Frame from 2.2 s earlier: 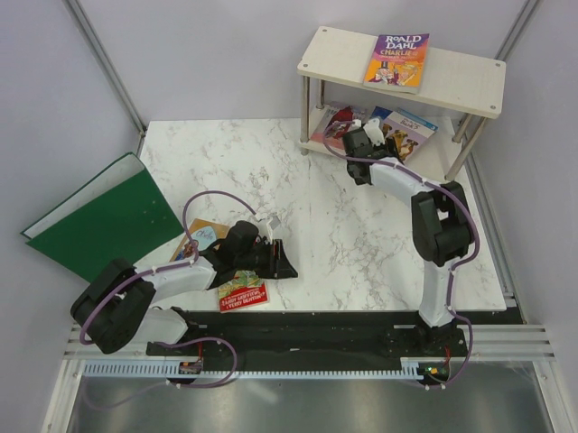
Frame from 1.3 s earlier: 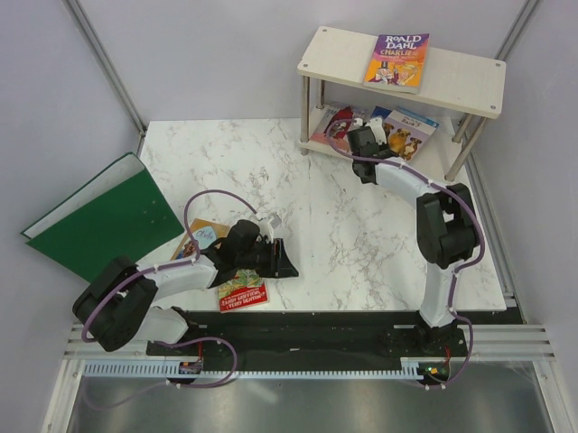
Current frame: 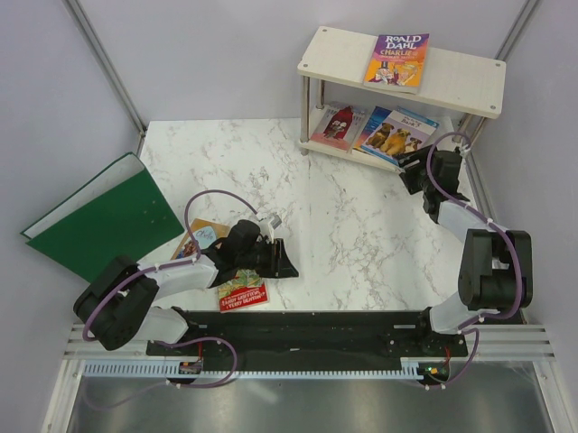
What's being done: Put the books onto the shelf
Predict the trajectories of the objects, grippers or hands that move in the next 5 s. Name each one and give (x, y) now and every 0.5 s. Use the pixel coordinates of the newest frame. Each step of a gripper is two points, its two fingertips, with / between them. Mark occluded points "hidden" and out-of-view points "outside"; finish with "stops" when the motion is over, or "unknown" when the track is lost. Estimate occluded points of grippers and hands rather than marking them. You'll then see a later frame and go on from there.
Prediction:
book with three dogs on the cover: (397, 135) (397, 135) (397, 135) (397, 135) (396, 134) (392, 135) (386, 135) (381, 135) stops
robot's right gripper: (395, 156)/(402, 173) (400, 157)/(406, 173) (400, 164)/(404, 178) (403, 160)/(406, 168) (404, 158)/(404, 159) (401, 159)/(401, 159) (398, 156)/(398, 156) (393, 157)/(393, 158) (394, 154)/(394, 154) (395, 155)/(398, 160) (403, 149)/(409, 156)

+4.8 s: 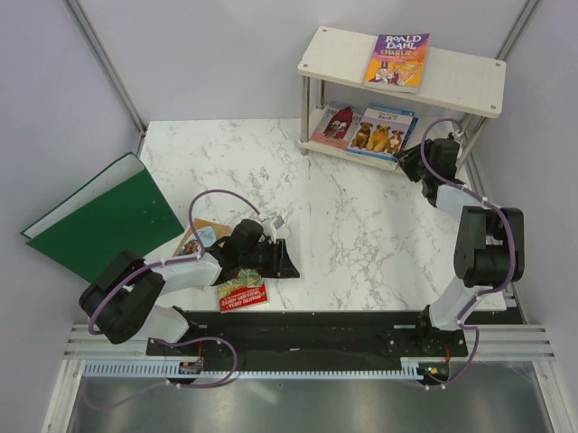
robot's right gripper: (396, 155)/(401, 162) (405, 147)/(405, 147) (389, 147)/(389, 147) (383, 141)/(383, 141) (386, 146)/(386, 146) (392, 147)/(392, 147) (390, 148)/(394, 150) (354, 156)/(376, 156) (352, 153)/(370, 148) (338, 146)/(355, 141) (332, 142)/(345, 138)

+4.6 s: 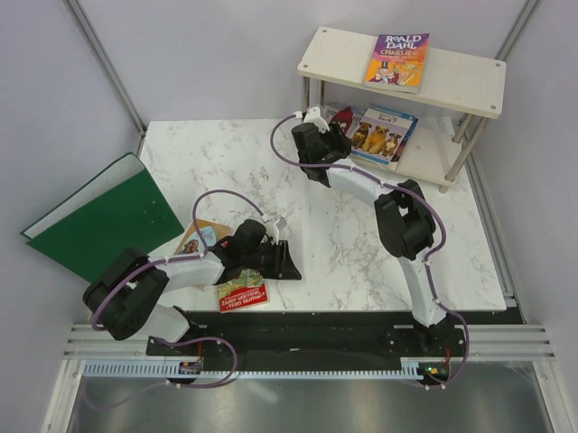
robot's right gripper: (337, 145)/(351, 140) (334, 141)/(347, 137) (344, 140)/(357, 137) (349, 138)/(356, 137) (353, 136)/(361, 135) (358, 137)/(367, 136) (346, 134)/(371, 130) (366, 144)/(366, 144) (375, 155)/(375, 155) (381, 166)/(381, 166) (389, 174)/(389, 174)

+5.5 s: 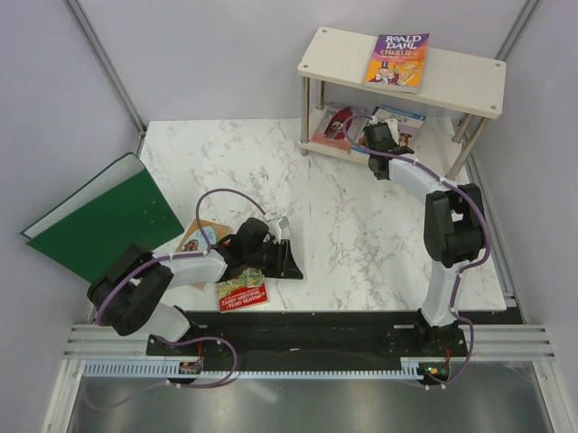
red 13-Storey Treehouse book: (240, 275) (240, 275) (240, 275) (240, 275) (246, 268) (265, 250) (282, 236) (282, 237) (289, 222) (299, 203) (308, 191)
robot's left gripper: (296, 275)/(302, 276) (290, 260)/(300, 260) (225, 261)/(241, 251) (220, 284)/(240, 267) (220, 285)/(240, 268) (219, 281)/(240, 265) (247, 257)/(263, 250) (272, 233)/(276, 233) (285, 211)/(287, 211) (301, 192)/(302, 191) (302, 193)/(303, 193)
robot's right gripper: (393, 171)/(393, 171) (361, 191)/(378, 189) (296, 233)/(320, 232) (245, 255)/(262, 256) (244, 256)/(251, 257) (256, 254)/(256, 254) (293, 221)/(293, 221) (290, 224)/(290, 224) (310, 228)/(319, 233) (319, 234)/(323, 236) (324, 232)/(324, 233)

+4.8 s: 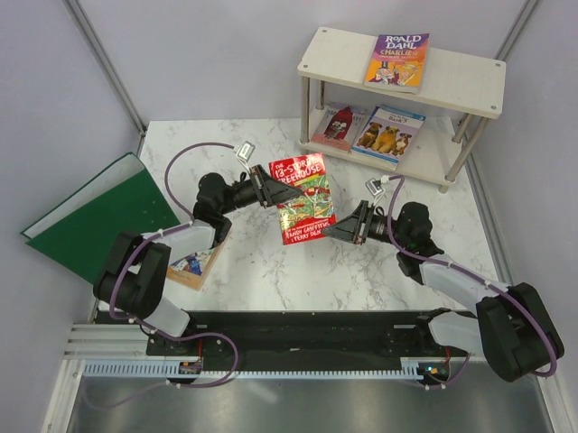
red 13-Storey Treehouse book: (303, 198) (313, 183) (324, 101) (357, 64) (397, 40) (402, 43) (402, 47) (403, 52) (401, 54) stops
robot's left gripper: (302, 191)/(302, 191) (294, 198)/(300, 195) (253, 198)/(268, 198) (250, 231)/(266, 230) (250, 238)/(266, 237) (250, 239)/(266, 238) (251, 239)/(267, 238) (251, 243)/(266, 241) (251, 244)/(266, 242) (249, 245)/(265, 242) (212, 251)/(235, 238)
robot's right gripper: (322, 232)/(323, 232) (325, 216)/(326, 216) (331, 154)/(332, 153) (381, 69)/(382, 70) (401, 66)/(402, 68) (409, 72)/(410, 74) (409, 74)/(410, 76) (408, 78)/(408, 80) (411, 68)/(414, 84) (425, 82)/(433, 101) (319, 212)/(341, 213)

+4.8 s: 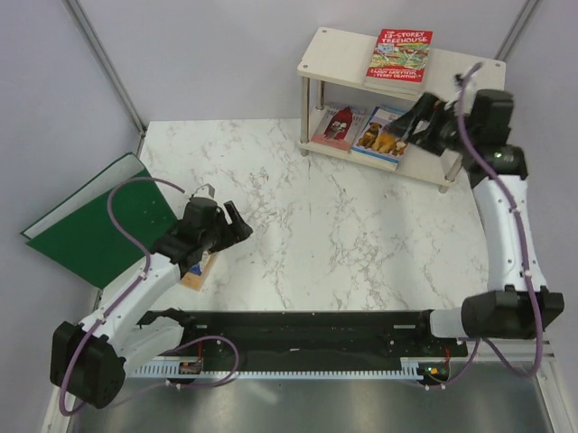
orange Othello book: (198, 254) (197, 255) (195, 256) (194, 257) (220, 249) (246, 240) (273, 231) (284, 222) (295, 212) (304, 202) (313, 199)
robot's left gripper: (229, 239)/(250, 230) (201, 267)/(221, 252) (198, 273)/(198, 273) (200, 278)/(200, 278) (200, 277)/(200, 277) (205, 248)/(225, 233) (234, 226)/(253, 224) (258, 217)/(270, 220) (291, 208)/(291, 208) (299, 190)/(299, 190) (308, 186)/(308, 186)
robot's right gripper: (386, 128)/(407, 138) (283, 256)/(306, 255) (220, 232)/(239, 234) (216, 233)/(224, 235) (219, 239)/(219, 239) (268, 220)/(268, 220) (296, 208)/(296, 208) (304, 204)/(304, 204) (312, 205)/(319, 203) (329, 227)/(335, 227) (328, 226)/(332, 228)

